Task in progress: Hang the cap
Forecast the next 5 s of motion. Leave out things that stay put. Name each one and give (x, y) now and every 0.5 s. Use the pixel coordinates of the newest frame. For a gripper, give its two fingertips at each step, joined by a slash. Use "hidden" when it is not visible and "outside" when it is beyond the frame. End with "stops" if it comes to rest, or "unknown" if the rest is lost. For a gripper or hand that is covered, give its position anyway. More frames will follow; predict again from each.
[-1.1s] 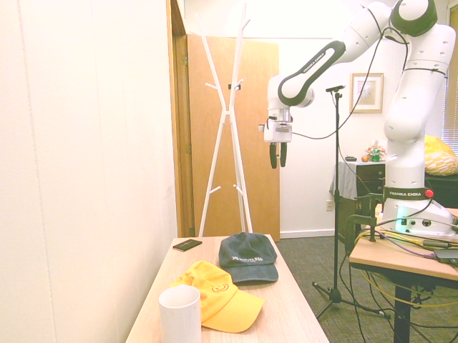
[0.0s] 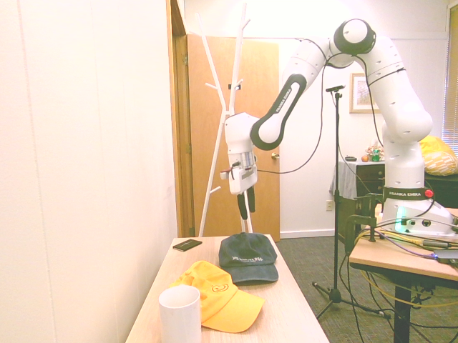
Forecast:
dark blue baseball cap: (248, 258) (248, 258) (248, 258) (248, 258) (248, 258) (239, 216) (230, 174) (224, 126) (226, 88) (229, 83) (230, 91)
robot gripper: (245, 219)/(253, 212) (245, 240)/(251, 231) (243, 243)/(248, 236) (244, 242)/(247, 238) (245, 242)/(247, 239) (237, 203)/(238, 200) (229, 163)/(230, 161) (224, 117)/(224, 115) (224, 79)/(225, 77) (226, 74)/(227, 73) (226, 81)/(227, 79)

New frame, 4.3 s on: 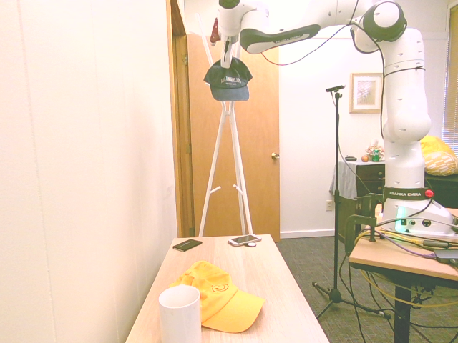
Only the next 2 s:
dark blue baseball cap: (229, 80) (230, 88) (230, 96) (231, 104) (241, 106)
robot gripper: (226, 71)/(227, 70) (226, 78)/(227, 76) (227, 85)/(227, 83) (227, 91)/(228, 89) (221, 92)/(227, 86)

